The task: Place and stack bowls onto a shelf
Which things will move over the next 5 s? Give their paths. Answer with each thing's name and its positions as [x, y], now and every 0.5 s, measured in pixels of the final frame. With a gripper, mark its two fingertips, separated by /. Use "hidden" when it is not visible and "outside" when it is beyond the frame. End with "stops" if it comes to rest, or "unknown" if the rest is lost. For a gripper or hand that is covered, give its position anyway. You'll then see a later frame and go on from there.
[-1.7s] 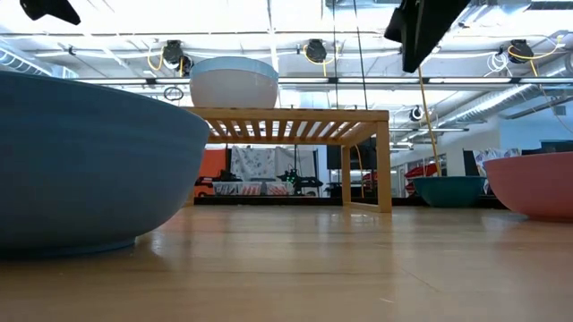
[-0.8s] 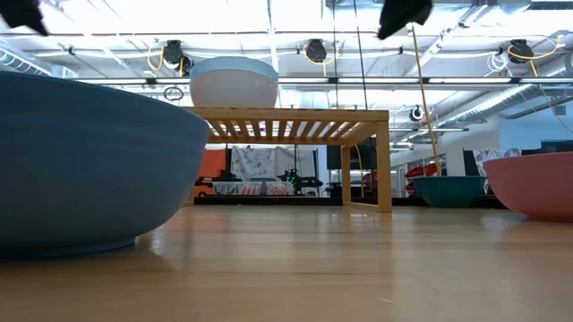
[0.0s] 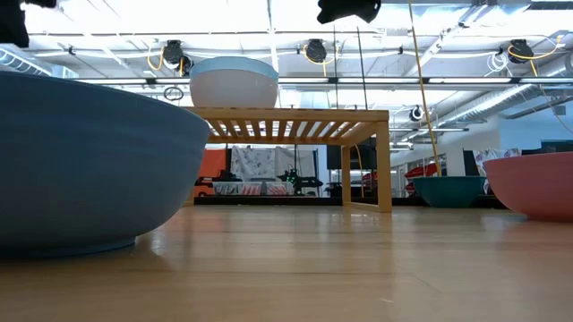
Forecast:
robot's left gripper: [24, 48]/[24, 43] [10, 38]/[10, 37] [46, 45]/[45, 38] [62, 69]/[65, 63] [62, 81]/[64, 77] [46, 110]/[50, 104] [33, 135]/[38, 130] [37, 150]/[42, 145] [44, 150]/[50, 146] [31, 176]/[36, 174] [5, 179]/[7, 177]
robot's right gripper: outside/[330, 11] outside/[327, 7] outside/[325, 6] outside/[325, 8] outside/[325, 7] outside outside outside outside outside outside

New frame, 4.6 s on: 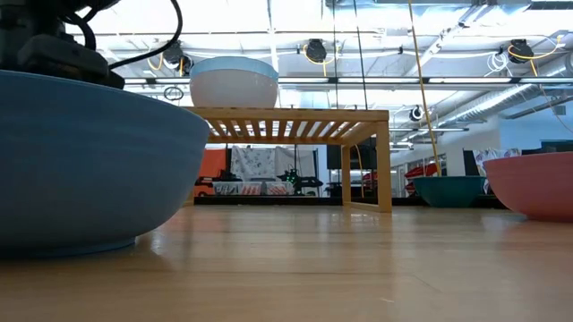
beige bowl: hidden hidden hidden hidden hidden [107, 60] [152, 35] [175, 27] [206, 45] [230, 51] [232, 48]
robot's left gripper: [29, 177]/[34, 175] [5, 179]/[6, 177] outside [18, 122]/[18, 122] [60, 58]/[60, 58] [105, 30]/[105, 30] outside [167, 2]/[167, 2] [203, 22]/[203, 22] [225, 27]/[225, 27] [226, 23]/[226, 23]

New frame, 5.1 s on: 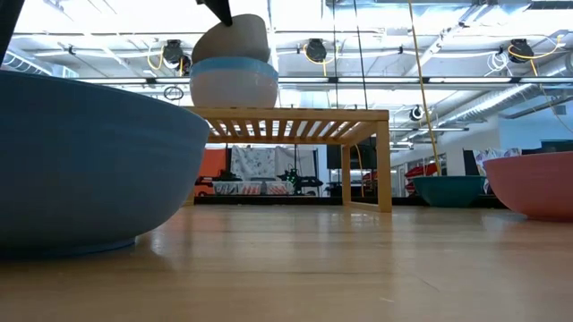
beige bowl: [232, 48] [227, 63] [224, 71] [223, 76] stops
robot's left gripper: [226, 23]/[226, 23] [222, 40]/[222, 39] [218, 49]/[218, 48] [217, 48]/[216, 46] [216, 45]/[216, 43] [200, 6]/[199, 4] outside outside outside outside outside
robot's right gripper: outside outside outside outside outside outside outside outside outside [443, 2]/[446, 3] [461, 25]/[466, 26]

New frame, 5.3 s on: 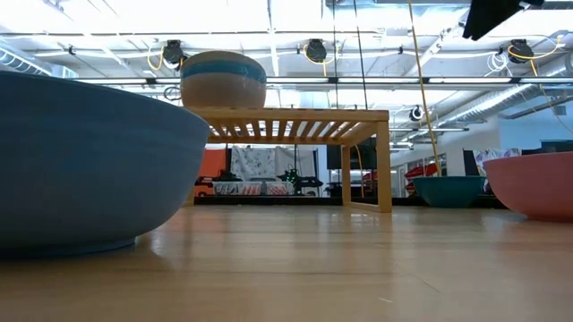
teal bowl: [449, 191] [449, 191] [449, 191] [449, 191] [449, 191] [449, 191] [449, 191] [450, 191] [451, 191] [455, 148] [431, 99]
pink bowl: [562, 186] [560, 186] [555, 186] [545, 186] stops
robot's right gripper: [464, 35]/[471, 37] [462, 55]/[471, 56] [435, 78]/[444, 78] [427, 115]/[435, 115] [412, 138]/[418, 140] [415, 154]/[421, 155] [425, 170]/[432, 171] [421, 181]/[428, 183] [432, 180]/[433, 180] [438, 133]/[438, 133] [418, 82]/[419, 82]

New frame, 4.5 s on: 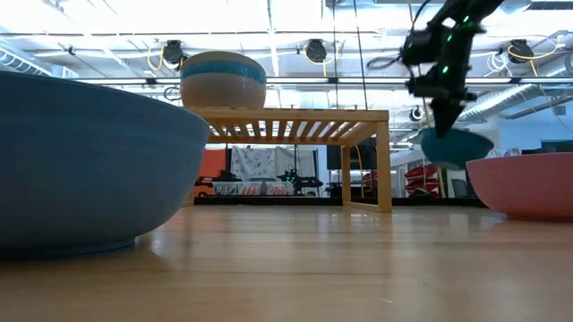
teal bowl: [455, 148] [431, 99] [358, 49] [291, 31] [257, 39] [252, 45] [248, 52] [232, 67] [234, 73] stops
robot's left gripper: outside outside outside outside outside outside outside outside outside outside [257, 10]/[258, 6]
robot's right gripper: [438, 133]/[438, 133] [418, 82]/[419, 82] [355, 28]/[355, 29] [296, 15]/[296, 16] [260, 16]/[260, 16] [260, 31]/[260, 31] [259, 30]/[260, 30] [258, 27]/[259, 30] [261, 18]/[262, 20] outside outside

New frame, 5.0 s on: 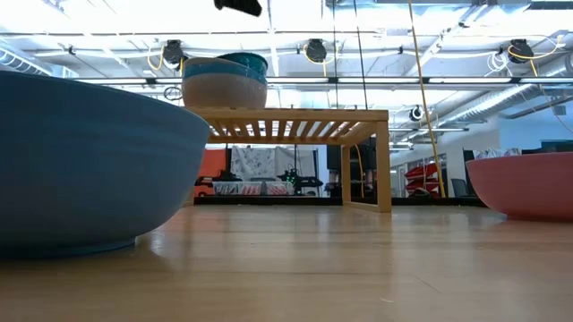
teal bowl: [234, 74] [234, 73] [226, 83] stops
pink bowl: [545, 186] [545, 186] [545, 186] [545, 186] [545, 186] [545, 186] [545, 185] [544, 183] [533, 185] [521, 186] [509, 185]
robot's left gripper: [257, 10]/[258, 6] [271, 43]/[272, 41] [262, 74]/[263, 72] [255, 15]/[255, 12] outside outside stops
robot's right gripper: outside outside outside outside [392, 0]/[390, 5] [443, 49]/[439, 54] [498, 115]/[491, 117] [503, 155]/[495, 156] [488, 159]/[482, 158] [479, 166]/[474, 166] [480, 171]/[479, 171]

